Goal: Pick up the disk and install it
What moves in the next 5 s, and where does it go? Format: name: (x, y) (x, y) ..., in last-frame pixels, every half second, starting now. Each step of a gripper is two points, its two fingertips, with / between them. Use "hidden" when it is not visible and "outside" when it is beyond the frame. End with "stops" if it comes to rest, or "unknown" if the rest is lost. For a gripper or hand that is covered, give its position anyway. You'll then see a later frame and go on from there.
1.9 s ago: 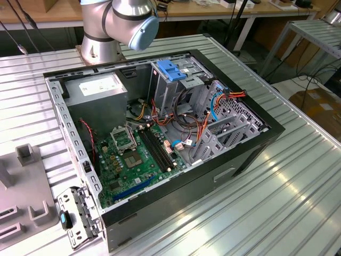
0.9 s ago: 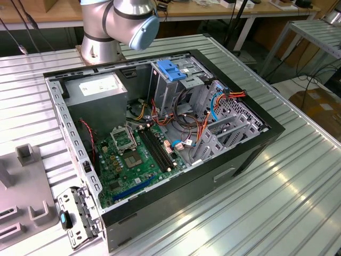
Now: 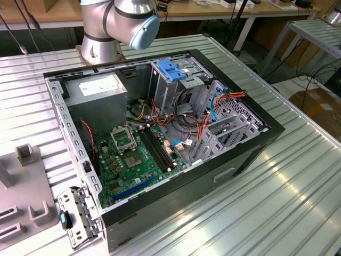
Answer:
hard disk in blue caddy: hidden hidden hidden hidden hidden (1, 88) (3, 84) (4, 82) (5, 79) (5, 77) (6, 74)

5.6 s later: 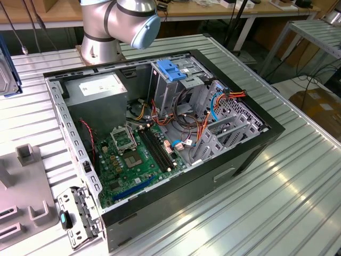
hard disk in blue caddy: (7, 71) (8, 69) (8, 66) (9, 63) (10, 61) (11, 58) (12, 55) (12, 54) (14, 52) (15, 51) (17, 50)

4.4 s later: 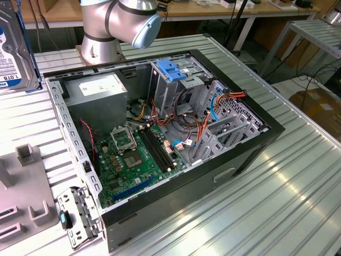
hard disk in blue caddy: (15, 51) (17, 50) (18, 49) (20, 49) (21, 49) (23, 48) (24, 48) (26, 48) (27, 47) stops

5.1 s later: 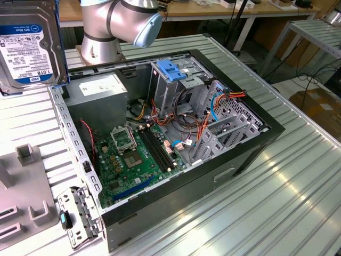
hard disk in blue caddy: (30, 46) (32, 46) (34, 45) (36, 45) (38, 45) (40, 44) (42, 44) (44, 44) (47, 43) (50, 43) (54, 43)
gripper: outside outside outside/(2, 39) (3, 29)/(6, 39) (7, 28)/(9, 38) (10, 28)/(13, 38) (13, 28)/(16, 38) (17, 27)/(19, 37) (20, 27)/(23, 37) (24, 27)/(27, 36) (28, 26)/(31, 36)

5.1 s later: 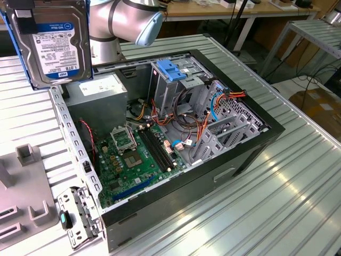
hard disk in blue caddy: (55, 43) (58, 42) (62, 42) (66, 42) (70, 42) (74, 42) (77, 42) (81, 42) (85, 42) (87, 42) (91, 43)
gripper: (29, 26)/(32, 36) (33, 26)/(37, 35) (38, 26)/(41, 35) (43, 25)/(47, 34) (47, 25)/(51, 34) (50, 25)/(54, 34) (53, 24)/(58, 33) (57, 24)/(62, 33) (62, 24)/(67, 32) (65, 25)/(69, 33) (68, 27)/(72, 36)

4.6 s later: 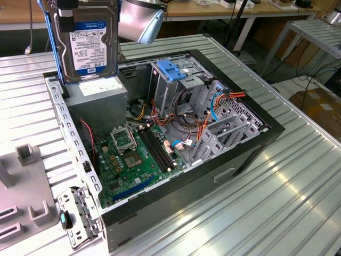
hard disk in blue caddy: (87, 42) (92, 43) (97, 44) (104, 44) (112, 44) (120, 44) (121, 44) (122, 44) (123, 44) stops
gripper: (65, 25)/(70, 34) (69, 27)/(74, 36) (76, 28)/(81, 37) (84, 28)/(89, 37) (92, 28)/(98, 37) (101, 28)/(107, 37) (102, 28)/(108, 37) (103, 28)/(109, 37) (104, 29)/(110, 38) stops

